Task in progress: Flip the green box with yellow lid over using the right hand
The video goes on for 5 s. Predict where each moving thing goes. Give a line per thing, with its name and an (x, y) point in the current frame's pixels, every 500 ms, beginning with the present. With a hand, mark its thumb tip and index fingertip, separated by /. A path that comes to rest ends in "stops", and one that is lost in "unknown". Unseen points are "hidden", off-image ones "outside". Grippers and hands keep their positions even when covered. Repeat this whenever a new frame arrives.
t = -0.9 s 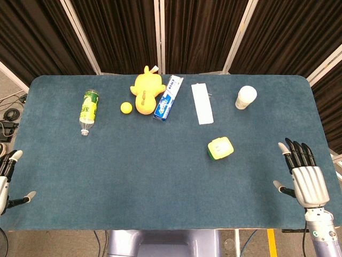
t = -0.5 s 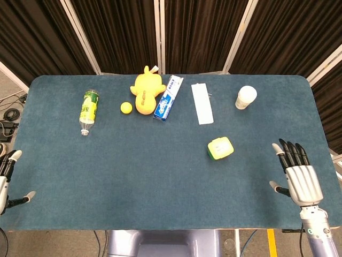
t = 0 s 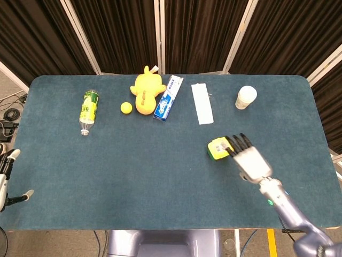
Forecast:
green box with yellow lid: (220, 148) (220, 148) (220, 148) (216, 146) (202, 154) (201, 160) (205, 165) stops
left robot hand: (33, 191)/(19, 151) (32, 190)/(18, 150) (31, 190)/(17, 150) (32, 191)/(18, 151) (33, 191)/(20, 151) (34, 192)/(20, 152) (35, 192)/(21, 152) (35, 192)/(22, 152) (35, 193)/(23, 153) (37, 194)/(25, 153) (37, 194)/(26, 154)
right robot hand: (241, 175)/(222, 145) (213, 160)/(197, 142) (212, 158)/(195, 142) (211, 156)/(199, 140) (198, 163)/(195, 143) (198, 169)/(196, 146) (212, 178)/(203, 147) (218, 180)/(201, 151) (202, 177)/(183, 161) (199, 176)/(182, 161) (201, 173)/(189, 160)

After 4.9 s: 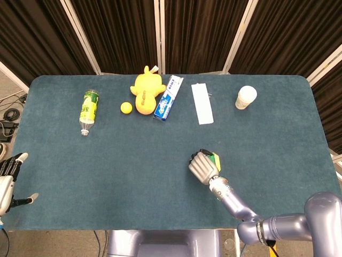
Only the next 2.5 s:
green box with yellow lid: (208, 163) (196, 165) (186, 171) (190, 176) (200, 177) (200, 177)
right robot hand: (203, 173)/(191, 160) (193, 175)/(181, 157) (181, 179)/(177, 163) (185, 182)/(174, 160) (213, 186)/(196, 158) (238, 187)/(228, 150)

